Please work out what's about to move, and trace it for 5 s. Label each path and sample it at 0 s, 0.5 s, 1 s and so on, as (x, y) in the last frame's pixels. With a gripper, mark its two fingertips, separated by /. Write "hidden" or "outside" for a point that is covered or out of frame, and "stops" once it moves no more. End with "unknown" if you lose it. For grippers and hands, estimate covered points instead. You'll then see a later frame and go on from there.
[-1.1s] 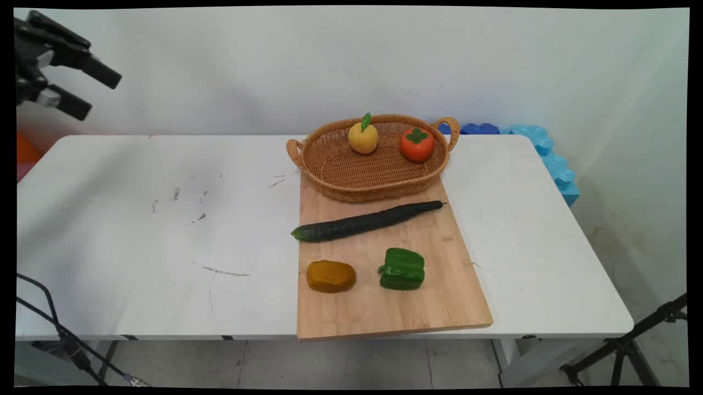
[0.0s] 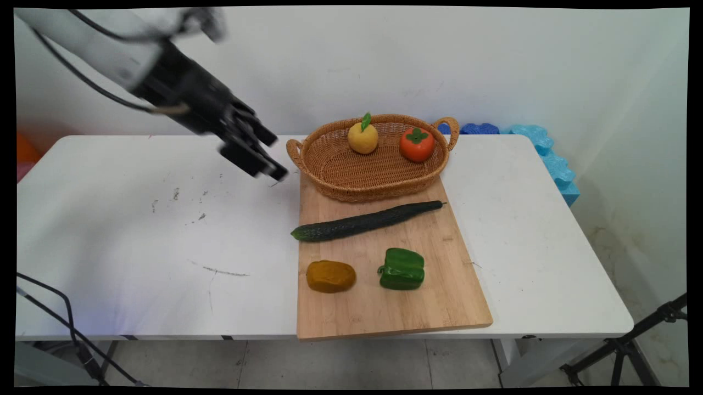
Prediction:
dark green cucumber: (366, 223) (366, 223) (366, 223) (366, 222) (369, 216) (381, 196) (394, 172) (405, 119) (411, 109) (416, 110) (418, 111)
black robot gripper: (274, 140)/(282, 176) (317, 201)/(309, 212) (329, 220)/(325, 231) (332, 223)/(332, 238) (337, 218)/(335, 232) (344, 198)/(341, 212) (353, 173)/(349, 187) (372, 124)/(368, 135) (380, 116)/(375, 127) (385, 119)/(378, 129) (388, 121)/(380, 131)

